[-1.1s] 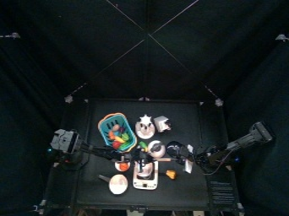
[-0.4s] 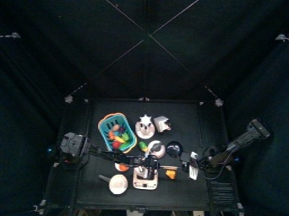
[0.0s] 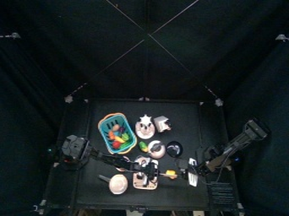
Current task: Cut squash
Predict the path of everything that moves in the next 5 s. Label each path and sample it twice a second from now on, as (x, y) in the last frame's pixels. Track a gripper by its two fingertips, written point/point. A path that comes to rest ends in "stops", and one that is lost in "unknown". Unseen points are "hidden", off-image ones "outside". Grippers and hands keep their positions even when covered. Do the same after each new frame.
toy knife: (172, 175) (173, 178) (173, 174) (173, 172) (173, 170) (173, 169) (173, 169) (173, 171) stops
yellow-orange toy squash half: (171, 173) (171, 173) (171, 172) (171, 171) (171, 170) (171, 169) (172, 169) (172, 171) (171, 172) (171, 170) (170, 166)
yellow-orange toy squash half: (171, 175) (171, 175) (171, 175) (171, 174) (171, 173) (171, 172) (172, 173) (172, 174) (171, 175) (170, 183) (168, 193)
robot's left gripper: (162, 174)/(162, 177) (164, 175)/(164, 178) (165, 172)/(165, 175) (165, 169)/(165, 172) (165, 168)/(165, 171) (166, 169)/(165, 172) (166, 170)/(165, 173) stops
robot's right gripper: (180, 178)/(180, 174) (180, 180)/(180, 177) (180, 176)/(180, 173) (179, 172)/(180, 168) (180, 171)/(180, 167) (181, 172)/(181, 168) (180, 172)/(181, 169) (181, 174)/(181, 171) stops

